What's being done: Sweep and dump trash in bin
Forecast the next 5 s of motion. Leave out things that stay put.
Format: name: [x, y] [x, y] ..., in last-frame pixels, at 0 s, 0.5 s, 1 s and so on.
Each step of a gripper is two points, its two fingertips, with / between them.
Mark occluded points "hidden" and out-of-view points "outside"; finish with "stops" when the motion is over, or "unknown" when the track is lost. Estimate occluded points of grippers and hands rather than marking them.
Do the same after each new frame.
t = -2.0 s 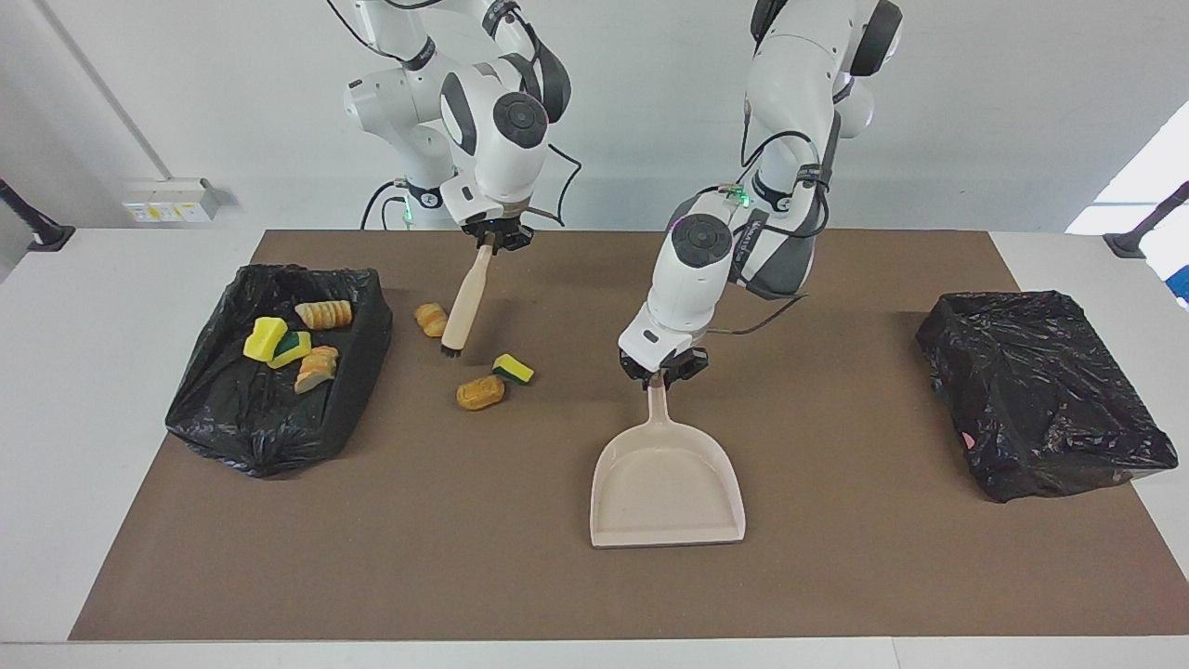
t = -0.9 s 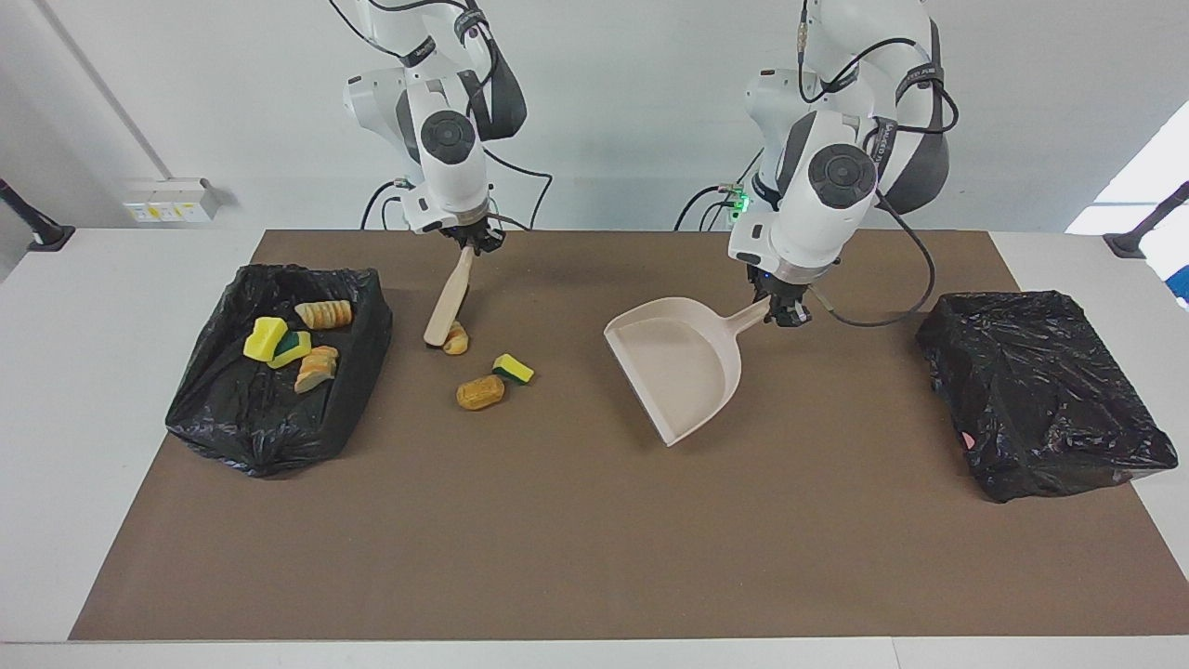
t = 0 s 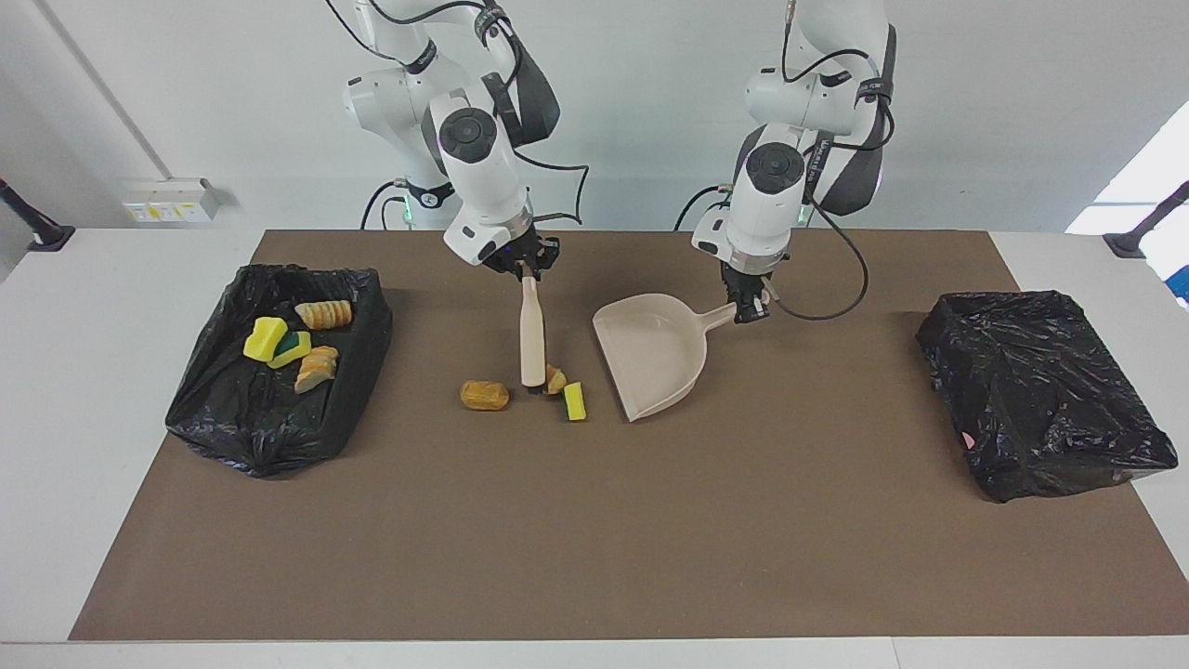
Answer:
beige hand brush: [531, 333] [486, 349] [441, 370] [504, 374] [572, 370] [622, 350] [605, 333] [599, 300] [631, 286] [648, 298] [648, 296]
beige dustpan: [654, 351] [652, 364] [652, 368] [652, 368] [652, 368] [654, 371] [674, 383] [742, 381] [851, 352] [971, 316] [1063, 285]
small croissant: [550, 379] [544, 377] [547, 376] [563, 370] [597, 359] [648, 345] [663, 357] [722, 354] [822, 324] [934, 291] [1022, 262]
golden bread roll: [485, 394] [485, 394] [493, 394] [543, 392] [606, 382] [670, 364] [693, 371] [760, 367] [868, 337] [988, 304] [1076, 272]
yellow and green sponge: [574, 401] [574, 401] [577, 402] [596, 403] [625, 405] [664, 409] [688, 410] [755, 401] [863, 372] [982, 334] [1067, 303]
robot's left gripper: [733, 307]/[740, 321] [728, 320]/[736, 333] [726, 321]/[735, 334] [726, 322]/[735, 334] [726, 322]/[735, 335] [727, 322]/[735, 335] [745, 331]/[755, 343] [803, 313]/[816, 325] [911, 282]/[926, 296] [1038, 251]/[1056, 263] [1135, 210]/[1154, 221]
robot's right gripper: [522, 279]/[536, 278] [472, 296]/[487, 295] [417, 323]/[432, 321] [471, 333]/[485, 331] [561, 326]/[574, 323] [610, 306]/[623, 301] [572, 289]/[586, 285] [574, 250]/[588, 247] [618, 239]/[631, 238] [637, 262]/[649, 261] [625, 260]/[658, 258]

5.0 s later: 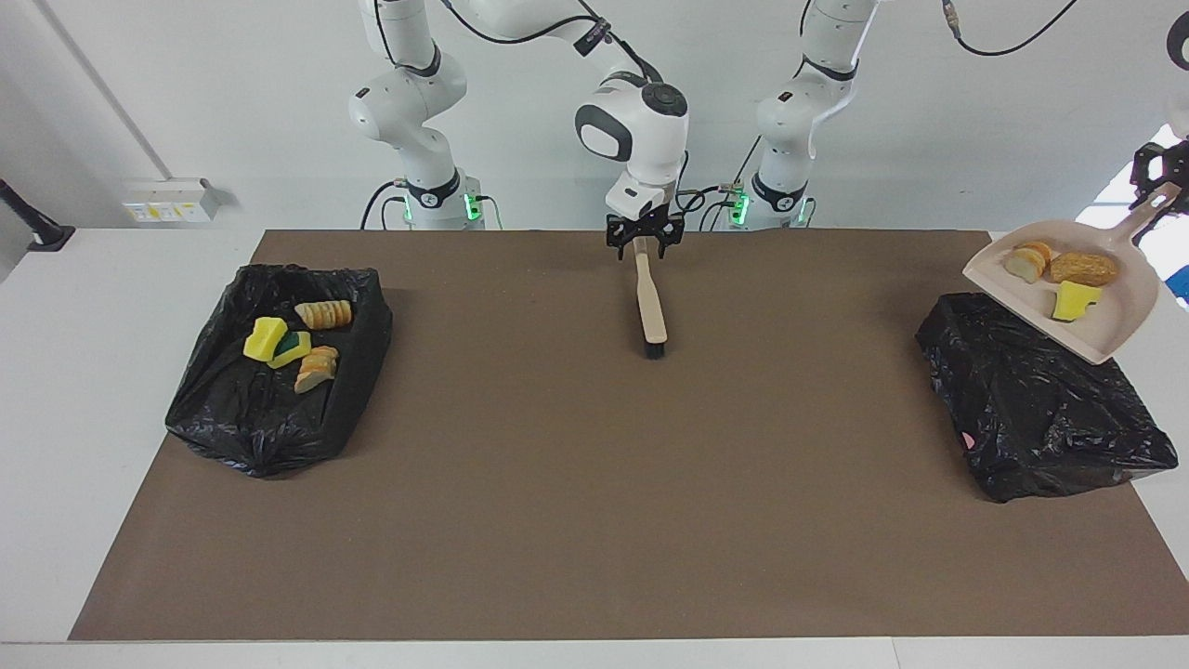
beige dustpan: [1070, 282] [1067, 279] [1091, 296] [1126, 331] [1120, 356] [1091, 384] [927, 409] [762, 436] [677, 455] [662, 460] [661, 461]
small croissant: [1029, 260] [1031, 255] [970, 316] stops
golden bread roll: [1083, 269] [1075, 270] [992, 346] [985, 357] stops
yellow and green sponge: [1074, 301] [1061, 298] [1035, 387] [1048, 387] [1048, 387] hidden hidden [1048, 387] stops
robot's left gripper: [1137, 207]/[1157, 219] [1164, 201]/[1181, 215] outside outside outside [1114, 277]/[1139, 284] [944, 301]/[966, 306] [748, 332]/[768, 336] [655, 362]/[673, 366] [647, 372]/[664, 373] [641, 374]/[660, 375]
robot's right gripper: [624, 258]/[659, 257] [591, 245]/[640, 241] [511, 248]/[566, 234] [403, 264]/[465, 245] [302, 269]/[370, 260] [267, 249]/[336, 249] [263, 242]/[333, 242] [254, 236]/[322, 237] [247, 229]/[314, 232] stops

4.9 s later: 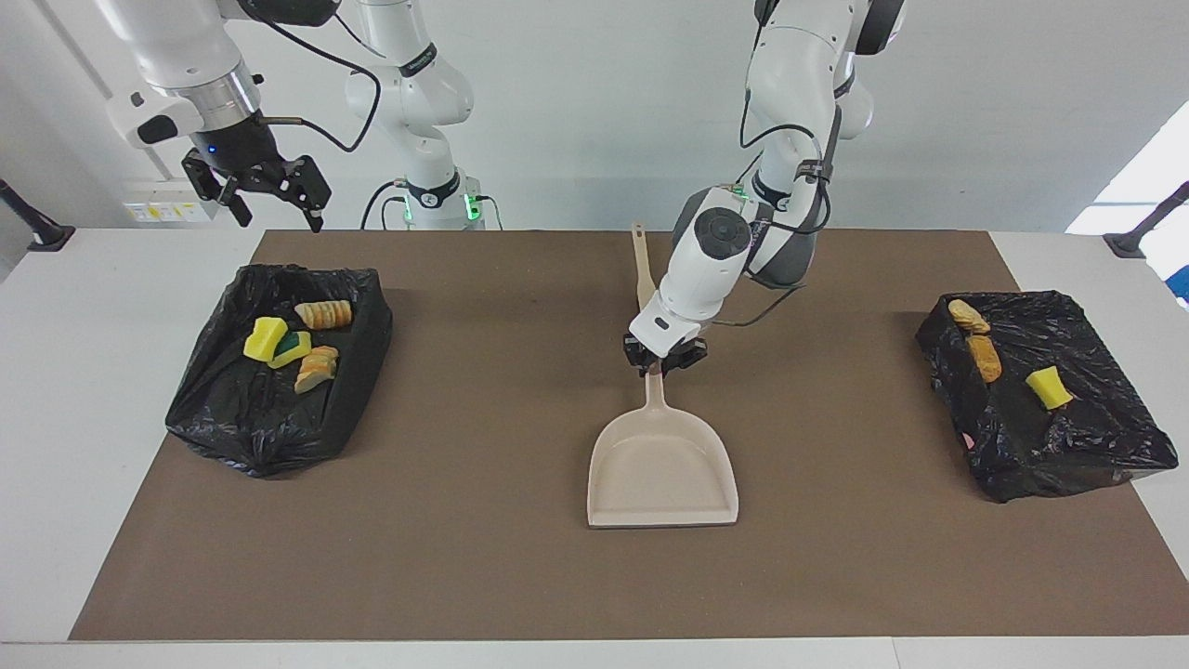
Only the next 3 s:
robot's left gripper: [642, 374]/[659, 375] [647, 376]/[694, 377] [725, 375]/[774, 370] [819, 363]/[869, 361] [874, 342]/[928, 342] [915, 271]/[978, 272] [926, 227]/[993, 228]

